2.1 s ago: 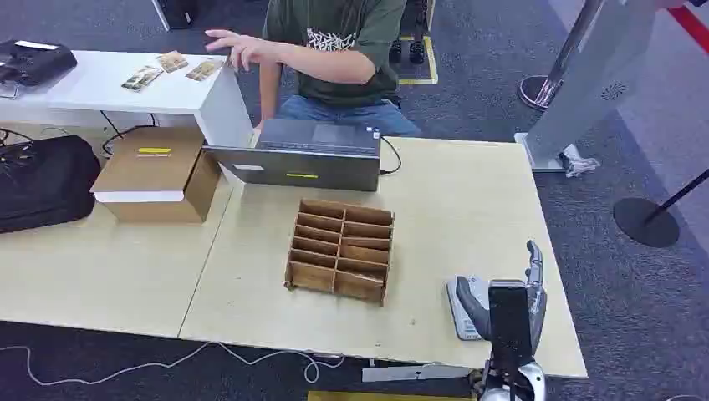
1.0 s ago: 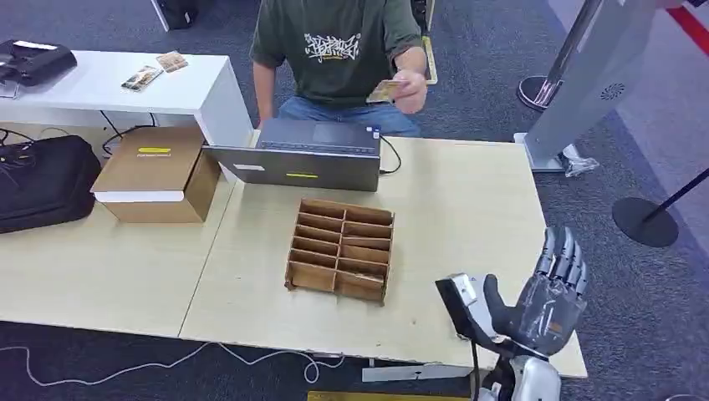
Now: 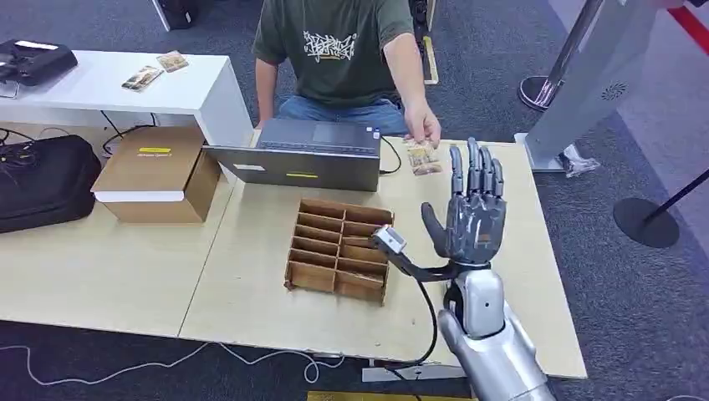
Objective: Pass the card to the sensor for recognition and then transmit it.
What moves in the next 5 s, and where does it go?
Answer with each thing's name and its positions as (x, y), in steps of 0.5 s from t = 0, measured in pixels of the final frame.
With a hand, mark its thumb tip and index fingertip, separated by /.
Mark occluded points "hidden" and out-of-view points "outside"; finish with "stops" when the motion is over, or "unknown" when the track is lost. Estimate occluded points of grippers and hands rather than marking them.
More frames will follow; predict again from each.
tan printed card: (424, 158) (421, 135) (424, 142) (426, 137) (428, 133) (419, 144) (422, 165) (463, 181) (492, 204) (506, 249) (515, 275)
robot hand: (427, 205)/(454, 146) (421, 158)/(448, 93) (419, 150)/(446, 78) (421, 145)/(439, 99) (424, 139)/(431, 120) (417, 146)/(427, 135) (429, 163)/(448, 158) (470, 179)/(491, 176) (497, 204)/(516, 203) (511, 249)/(530, 249) (520, 274)/(539, 274)
human hand on the left: (269, 135)/(264, 144) (269, 135)/(264, 144) (269, 135)/(264, 144) (269, 135)/(264, 144) (269, 135)/(264, 144) (269, 135)/(264, 144) (253, 94)/(240, 94) outside outside outside outside
human hand on the right: (420, 140)/(429, 145) (424, 128)/(425, 141) (422, 136)/(432, 141) (423, 132)/(426, 144) (423, 128)/(419, 148) (423, 150)/(431, 157) (422, 154)/(432, 162) stops

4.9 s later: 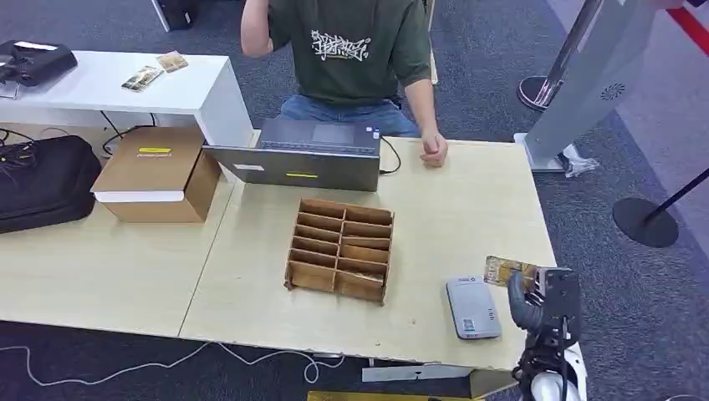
tan printed card: (512, 274) (522, 278) (517, 287) (507, 297) (501, 295) (495, 292) (490, 295) (471, 292) (466, 284) (470, 282) (492, 271)
robot hand: (517, 273)/(536, 273) (526, 277)/(543, 277) (521, 286)/(538, 285) (512, 295)/(528, 292) (506, 293)/(521, 290) (500, 290)/(514, 287) (495, 291)/(508, 288) (475, 289)/(487, 285) (471, 281)/(483, 278) (474, 279)/(487, 275) (493, 275)/(510, 266)
human hand on the left: outside (269, 117)/(259, 124) (262, 138)/(255, 147) stops

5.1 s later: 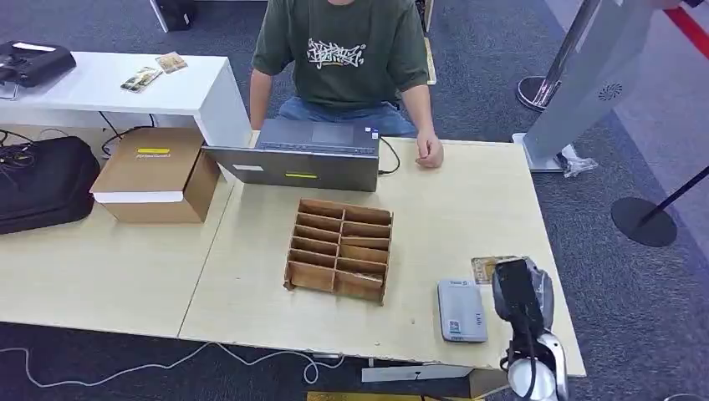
tan printed card: (496, 269) (527, 263) (501, 230) (475, 198) (449, 166) (441, 146) (435, 137) (432, 140) (378, 117) (270, 82) (202, 78)
robot hand: (497, 274)/(515, 264) (521, 266)/(535, 254) (495, 234)/(506, 222) (469, 203)/(477, 191) (443, 172)/(449, 160) (435, 151)/(441, 139) (430, 143)/(436, 130) (430, 146)/(436, 133) (428, 157)/(438, 125) (424, 168)/(442, 108) (424, 162)/(446, 100)
human hand on the right: (417, 161)/(425, 165) (418, 161)/(425, 165) (417, 156)/(427, 162) (417, 151)/(428, 158) (417, 146)/(430, 155) (424, 139)/(423, 152) (427, 136)/(418, 152) (425, 136)/(417, 151) (380, 115)/(376, 128) (285, 81)/(282, 92) (215, 69)/(209, 81)

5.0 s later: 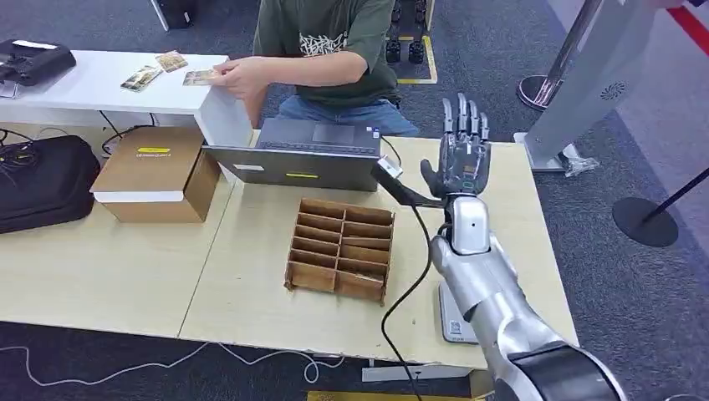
robot hand: (424, 162)/(446, 100) (472, 192)/(511, 135) (452, 232)/(477, 172) (432, 271)/(443, 208) (412, 311)/(410, 245) (399, 302)/(404, 234) (390, 310)/(398, 243) (383, 328)/(390, 261) (377, 320)/(387, 255) (377, 315)/(390, 252) (377, 312)/(390, 250)
human hand on the left: (261, 138)/(256, 147) (261, 138)/(256, 147) (278, 138)/(274, 147) (295, 137)/(291, 147) (312, 136)/(309, 147) (327, 136)/(325, 147) (336, 136)/(335, 147) stops
human hand on the right: (215, 69)/(209, 81) (287, 73)/(279, 73) (312, 94)/(307, 98) (336, 115)/(335, 123) (361, 136)/(362, 147) stops

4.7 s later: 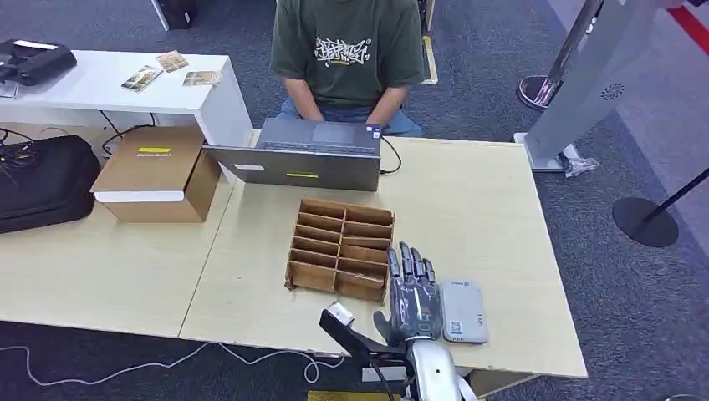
robot hand: (378, 312)/(391, 250) (377, 312)/(390, 249) (376, 312)/(389, 248) (375, 312)/(387, 249) (370, 311)/(381, 249) (365, 310)/(374, 249) (347, 308)/(353, 247) (341, 310)/(344, 249) (345, 308)/(349, 247) (350, 306)/(356, 245) (352, 307)/(358, 247)

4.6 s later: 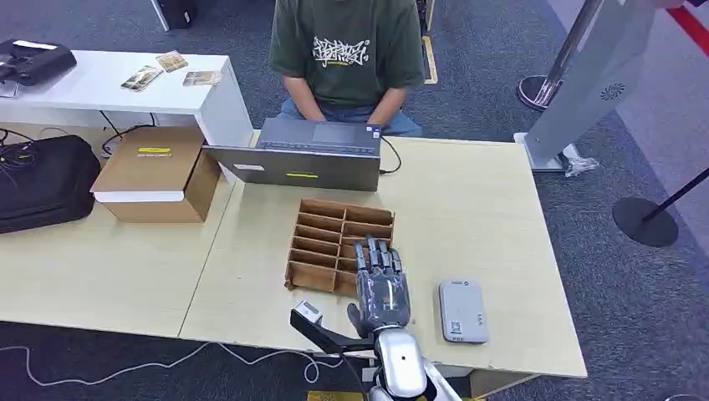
wooden slotted organizer: (340, 251) (340, 251) (340, 251) (340, 251) (340, 251) (340, 251) (340, 251) (340, 251) (341, 261) (342, 267) (342, 267)
robot hand: (351, 306)/(358, 245) (352, 308)/(358, 247) (353, 310)/(359, 250) (353, 311)/(359, 251) (354, 309)/(359, 250) (354, 308)/(359, 249) (357, 308)/(360, 249) (361, 292)/(361, 274) (362, 294)/(362, 277) (362, 293)/(363, 277) (365, 289)/(366, 273)

